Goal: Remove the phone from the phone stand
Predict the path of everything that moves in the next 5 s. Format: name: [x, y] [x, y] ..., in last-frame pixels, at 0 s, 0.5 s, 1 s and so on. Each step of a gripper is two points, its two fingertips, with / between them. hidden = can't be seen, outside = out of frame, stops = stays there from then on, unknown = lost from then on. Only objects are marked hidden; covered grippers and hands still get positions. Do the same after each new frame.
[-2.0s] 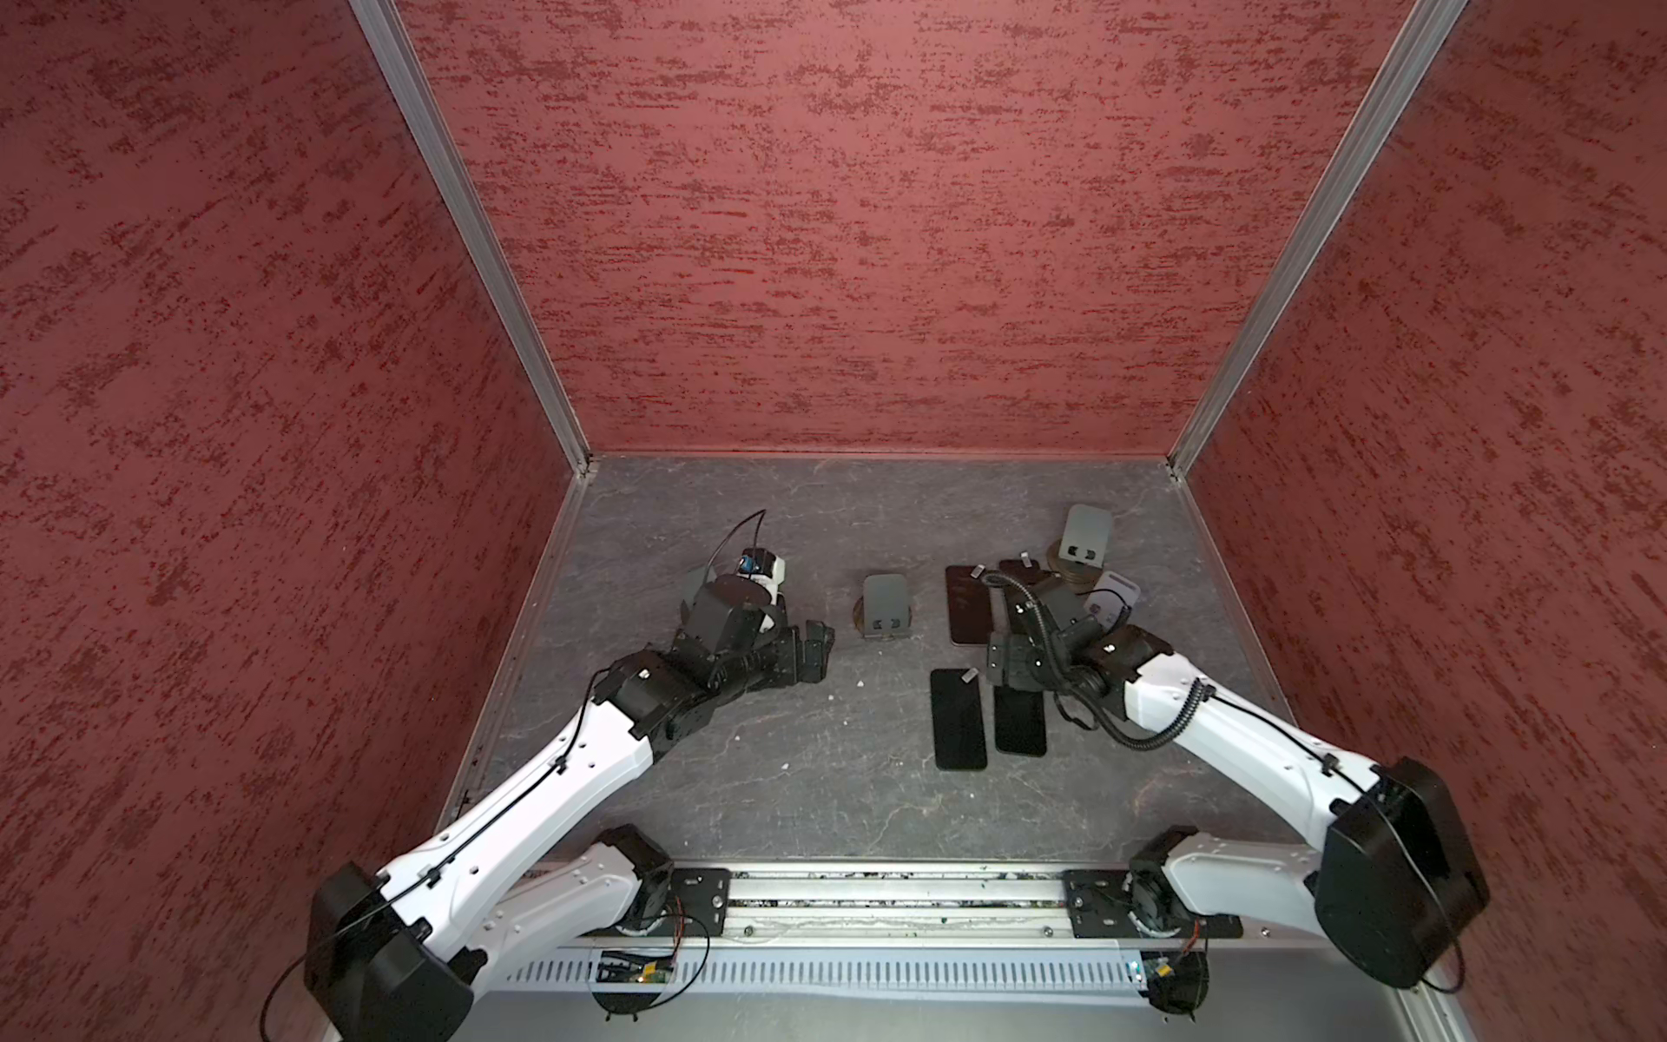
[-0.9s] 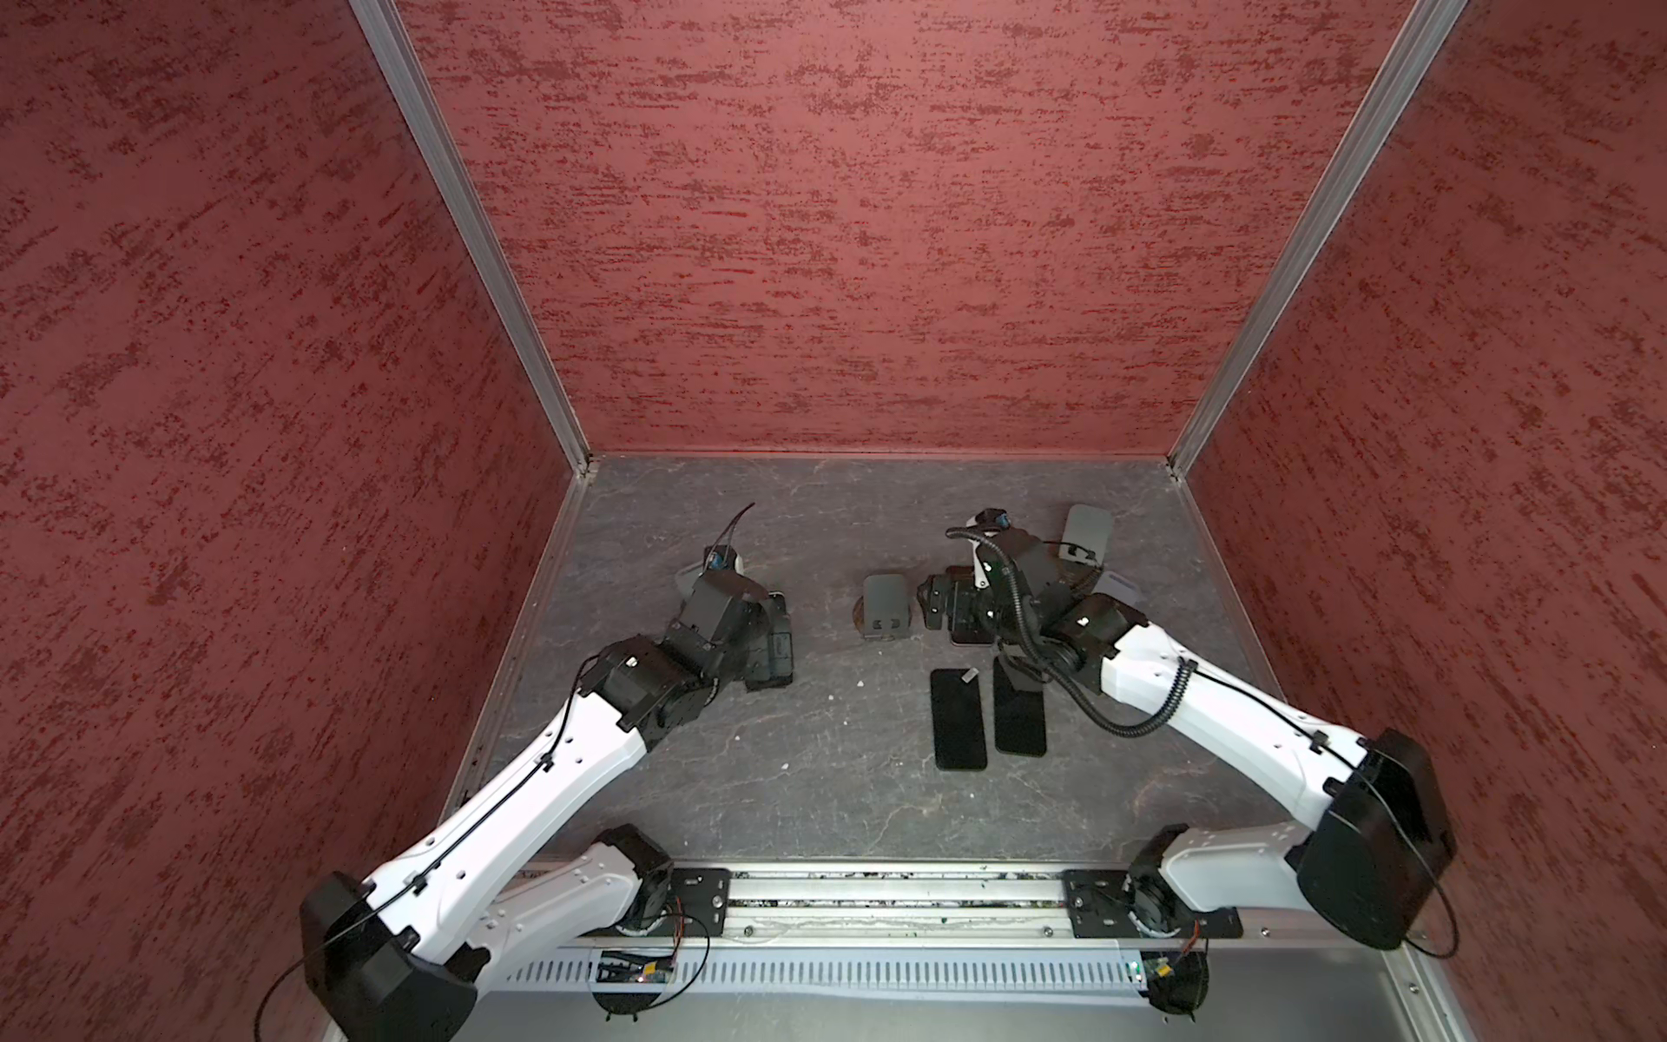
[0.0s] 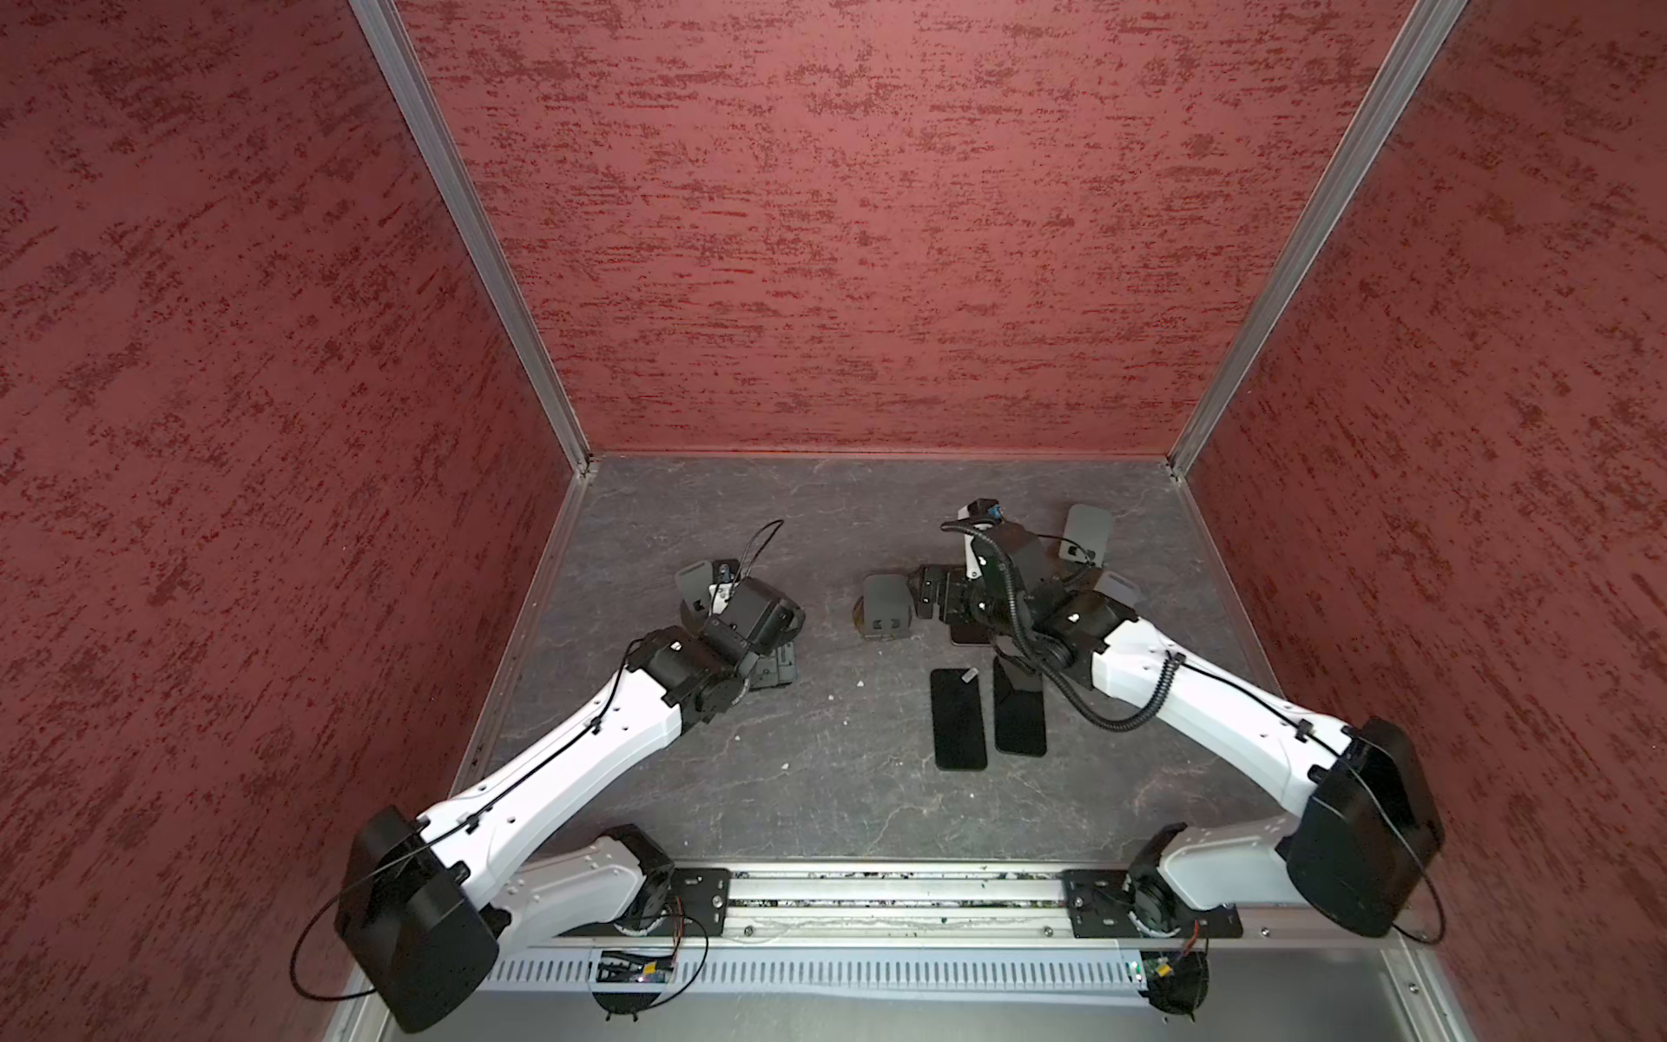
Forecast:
black phone: [768, 656] [768, 656] [768, 656] [768, 656] [768, 656] [768, 654] [779, 655] [792, 656] [826, 672] [860, 688] [893, 703]
robot's left gripper: [706, 650]/[777, 645] [722, 633]/[791, 627] [726, 631]/[792, 626] [731, 629]/[792, 623] [736, 628]/[788, 621] [736, 629]/[784, 622] [732, 628]/[782, 621] [762, 630]/[814, 630] [809, 651]/[859, 658] [847, 663]/[895, 672] [871, 677]/[918, 686]
robot's right gripper: [908, 579]/[968, 576] [913, 591]/[972, 586] [915, 597]/[974, 592] [915, 598]/[974, 591] [916, 596]/[975, 590] [918, 601]/[977, 596] [919, 603]/[978, 599] [922, 601]/[981, 597] [930, 596]/[991, 593] [941, 598]/[1003, 596] [960, 597]/[1023, 598]

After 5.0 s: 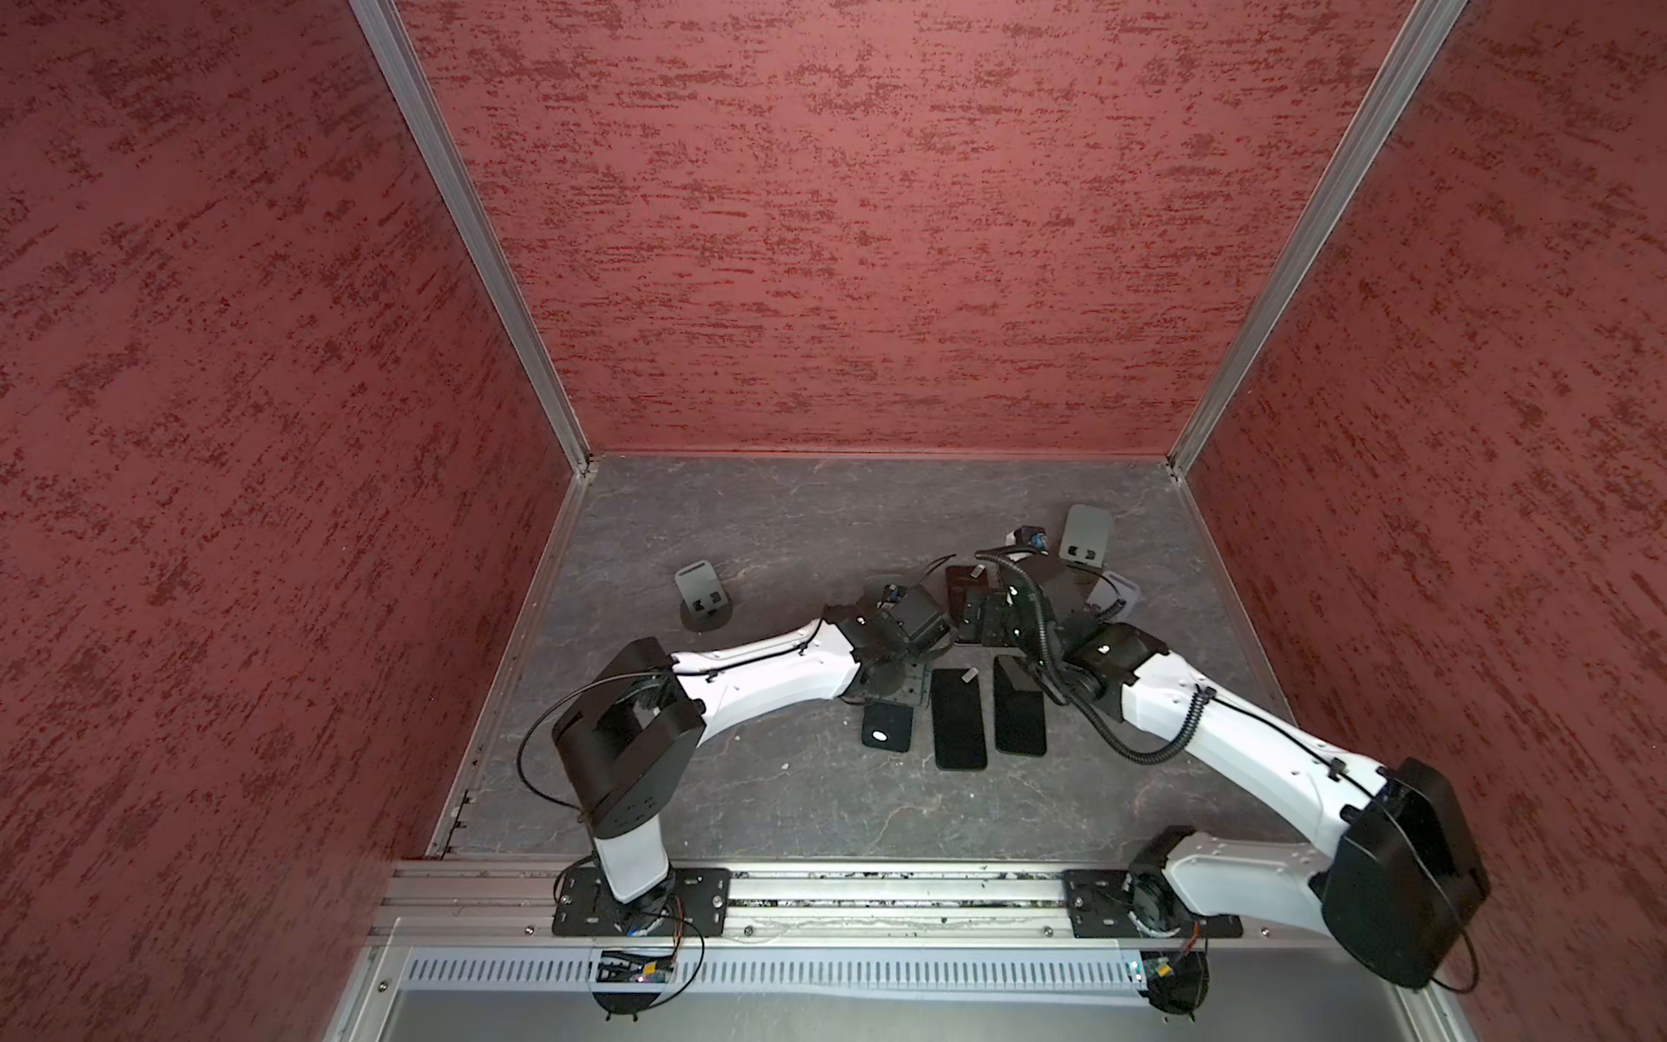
robot's left gripper: [871, 677]/[918, 686] [877, 683]/[924, 691] [872, 691]/[918, 699] [871, 689]/[916, 695] [867, 686]/[913, 692] [866, 686]/[912, 692] [861, 684]/[913, 691] [853, 672]/[915, 683] [847, 624]/[916, 640] [709, 609]/[785, 609] [594, 647]/[669, 620]
robot's right gripper: [960, 597]/[1023, 598] [964, 600]/[1026, 601] [967, 607]/[1029, 609] [969, 609]/[1031, 611] [968, 611]/[1029, 613] [968, 610]/[1029, 613] [969, 610]/[1029, 612] [972, 608]/[1033, 610] [987, 600]/[1050, 604] [1047, 577]/[1115, 589] [1090, 600]/[1160, 614]

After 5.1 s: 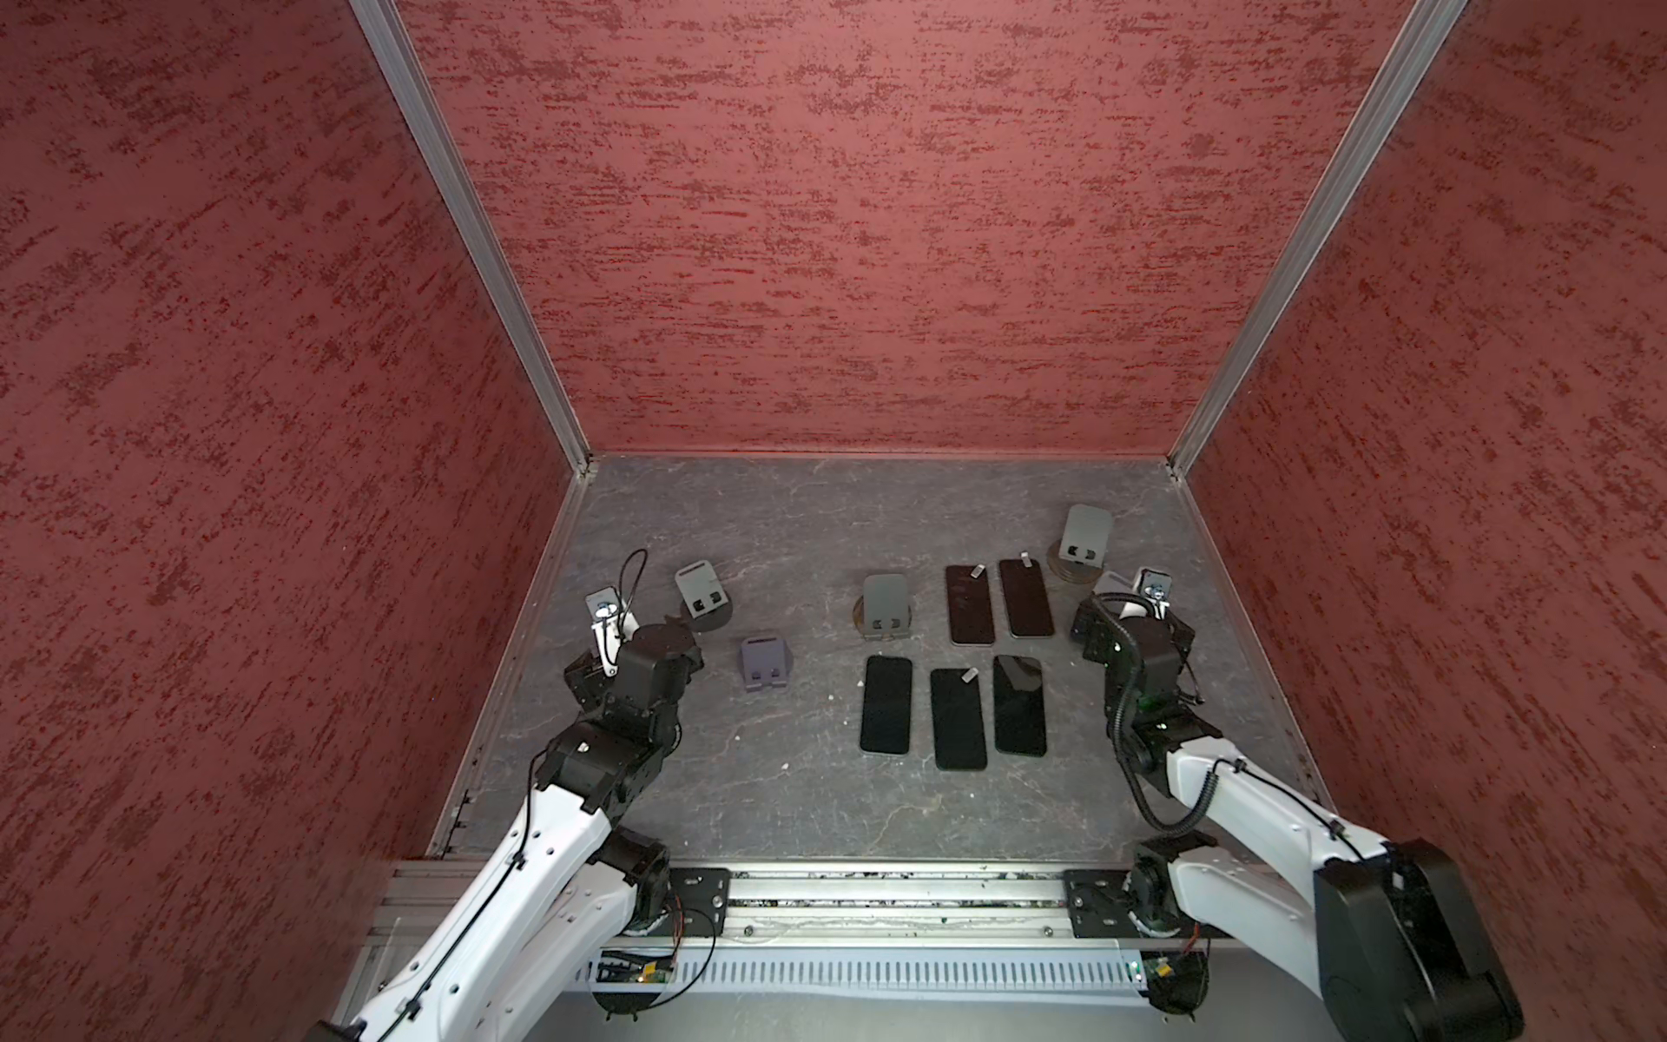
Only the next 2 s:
robot's left gripper: [595, 650]/[668, 622] [608, 630]/[676, 607] [633, 599]/[698, 589] [646, 589]/[706, 583] [645, 584]/[706, 577]

